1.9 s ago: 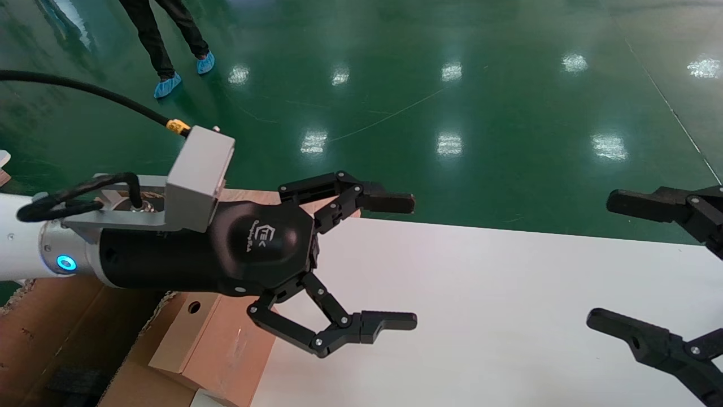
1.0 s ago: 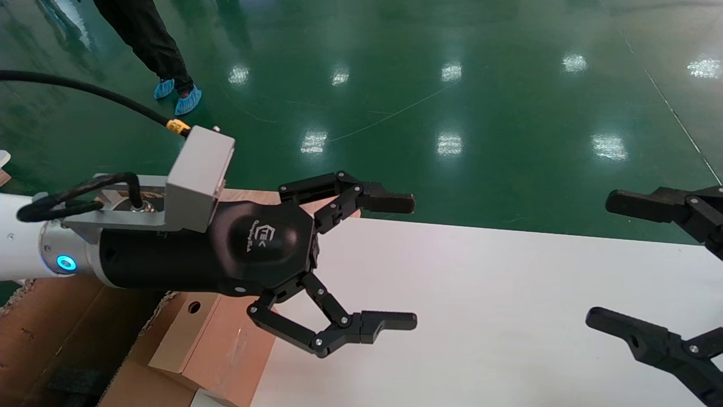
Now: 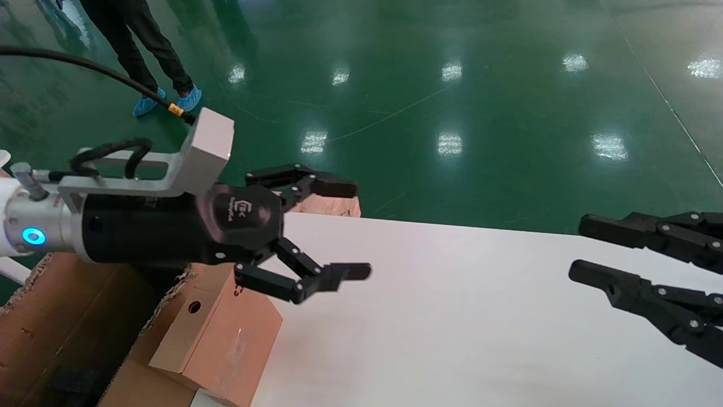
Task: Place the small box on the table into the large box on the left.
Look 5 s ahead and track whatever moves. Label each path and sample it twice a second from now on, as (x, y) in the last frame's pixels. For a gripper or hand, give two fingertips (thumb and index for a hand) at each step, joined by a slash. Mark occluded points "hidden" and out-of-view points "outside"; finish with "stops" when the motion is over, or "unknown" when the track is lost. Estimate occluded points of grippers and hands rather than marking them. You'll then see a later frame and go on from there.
robot's left gripper: (366, 266)/(361, 195) (312, 250)/(304, 191) (304, 237)/(293, 187) (269, 230)/(250, 191) (265, 221)/(244, 183) (260, 245)/(236, 210) (247, 285)/(223, 252) (245, 308)/(220, 276) (251, 312)/(227, 279) (251, 311)/(228, 279) (250, 309)/(231, 284)

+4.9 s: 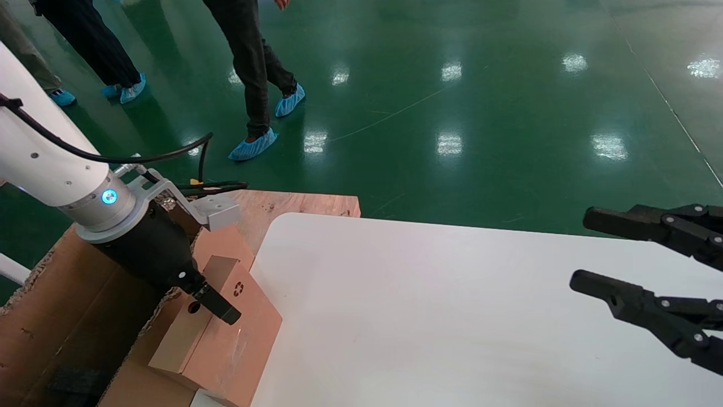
small cardboard box: (217, 332) (217, 333) (198, 187) (111, 169) (61, 245) (88, 283) (98, 298) (75, 310) (63, 319) (53, 331) (53, 335)
human hand: (287, 2)/(282, 9) (185, 36)/(180, 42) (218, 18)/(214, 26) (223, 17)/(220, 25) (202, 24)/(198, 32) (220, 18)/(216, 26) (212, 20)/(208, 29) stops
robot's left gripper: (250, 310)/(230, 283) (254, 283)/(243, 269) (237, 144)/(230, 136) (89, 125)/(80, 119) (88, 211)/(81, 207) (129, 253)/(123, 250) (129, 268)/(123, 265) (99, 284)/(93, 281) (74, 293)/(68, 290) (65, 303)/(58, 300) (65, 308)/(55, 304)

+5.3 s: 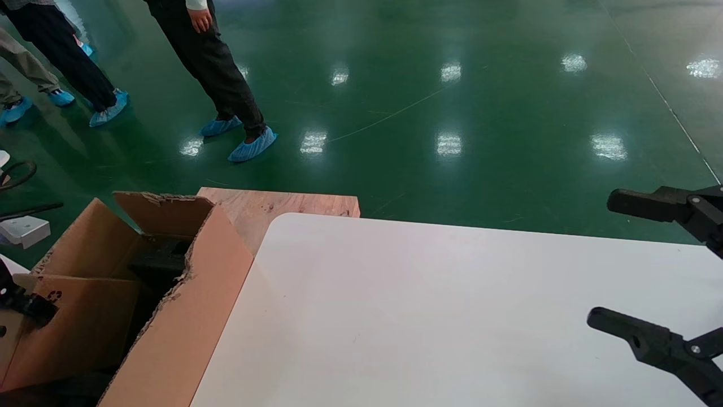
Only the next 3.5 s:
small cardboard box: (54, 335) (94, 335) (133, 336) stops
robot's left gripper: (67, 309)/(51, 302) (87, 298)/(56, 283) (189, 226)/(162, 200) (264, 198)/(241, 165) (287, 214)/(266, 180) (360, 258)/(347, 216) (418, 294)/(410, 237) (443, 313)/(441, 231)

